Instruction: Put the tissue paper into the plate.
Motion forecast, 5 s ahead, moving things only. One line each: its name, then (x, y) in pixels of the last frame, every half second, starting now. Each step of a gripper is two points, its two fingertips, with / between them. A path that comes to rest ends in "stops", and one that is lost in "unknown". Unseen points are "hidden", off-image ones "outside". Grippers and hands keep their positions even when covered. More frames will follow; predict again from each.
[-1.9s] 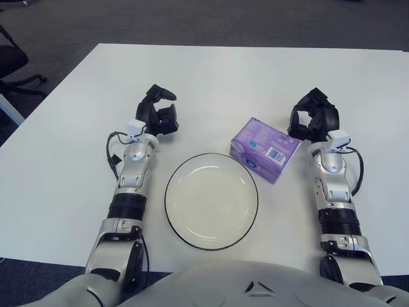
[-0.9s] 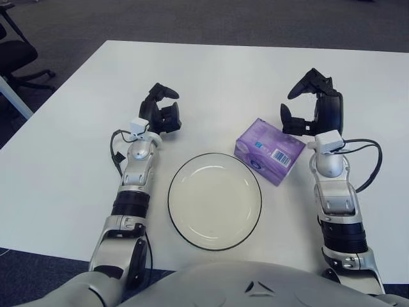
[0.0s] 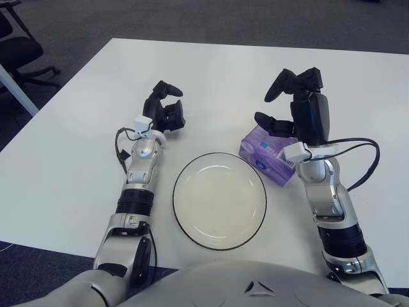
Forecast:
purple tissue pack: (273, 152) (277, 153) (282, 154) (286, 154) (291, 153) (293, 154) (296, 154) (297, 151) (297, 148) (292, 139) (286, 132)
right gripper: (256, 114)/(266, 100) (244, 128)/(247, 96) (239, 143)/(234, 96) (255, 161)/(248, 115) (272, 180)/(262, 134) (276, 176)/(266, 132) (281, 171)/(270, 130) (281, 167)/(271, 128) (282, 162)/(271, 125) (280, 153)/(266, 116) (280, 146)/(261, 111)

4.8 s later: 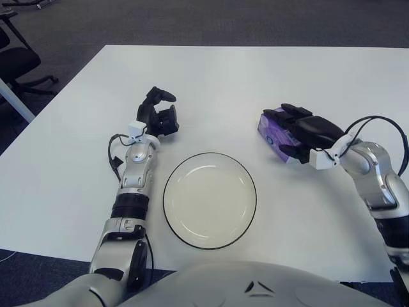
purple tissue pack: (288, 134) (283, 129) (279, 125) (275, 120) (278, 114) (275, 111) stops
right gripper: (279, 147)/(263, 111) (280, 146)/(258, 112) (281, 144)/(253, 112) (283, 142)/(251, 111) (289, 138)/(259, 104) (293, 128)/(265, 91) (296, 120)/(276, 77) (287, 120)/(279, 72) (276, 123)/(279, 78) (270, 120)/(285, 80) (265, 116)/(282, 79)

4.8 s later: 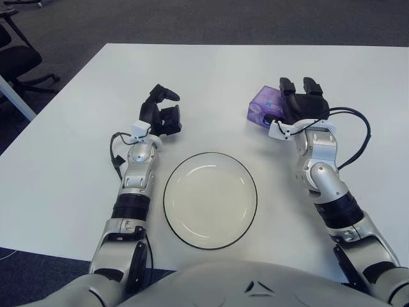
purple tissue pack: (277, 111) (277, 111) (278, 110) (279, 110) (280, 109) (281, 109) (282, 108) (284, 106) (286, 105) (289, 102) (286, 88)
left gripper: (177, 105)/(180, 100) (178, 104)/(180, 99) (178, 103)/(179, 97) (177, 102)/(178, 96) (175, 100)/(176, 94) (173, 98)/(174, 91) stops
right gripper: (265, 117)/(282, 79) (264, 115)/(282, 79) (263, 113)/(277, 80) (263, 112)/(273, 80) (264, 114)/(273, 83) (267, 115)/(275, 84) (265, 113)/(275, 84) (263, 111)/(274, 82) (266, 111)/(273, 82) (271, 113)/(273, 82) (268, 104)/(269, 67)

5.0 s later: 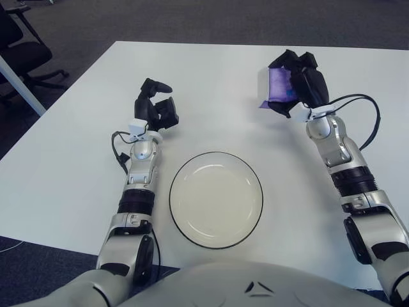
purple tissue pack: (286, 88) (272, 79) (247, 90) (233, 107) (226, 128) (221, 142) (216, 156) (218, 165) (222, 163) (224, 164) (221, 174)
right gripper: (268, 104)/(269, 67) (256, 98)/(252, 56) (241, 112)/(228, 68) (238, 131)/(212, 89) (240, 152)/(201, 117) (241, 165)/(198, 131) (241, 178)/(195, 146) (246, 188)/(195, 156) (247, 189)/(195, 155) (249, 190)/(195, 152) (253, 188)/(190, 146)

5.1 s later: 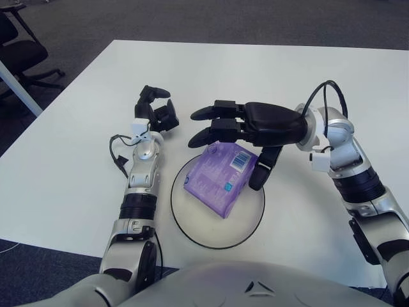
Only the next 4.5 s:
purple tissue pack: (220, 176) (220, 175) (220, 175) (218, 175) (216, 175) (215, 175) (214, 175) (212, 175) (209, 176) (208, 176)
left gripper: (169, 99)/(170, 95) (171, 100)/(171, 97) (171, 99)/(172, 95) (173, 99)/(174, 93) (174, 99)/(174, 92) (176, 101)/(177, 93) (177, 102)/(179, 95) (177, 104)/(181, 98) (174, 106)/(178, 101) (174, 107)/(178, 102)
right gripper: (254, 188)/(189, 145) (253, 186)/(186, 136) (257, 165)/(201, 111) (261, 134)/(228, 75) (267, 119)/(252, 67) (273, 113)/(271, 80) (285, 106)/(287, 90) (298, 100)/(298, 96) (292, 101)/(295, 99) (291, 104)/(295, 100)

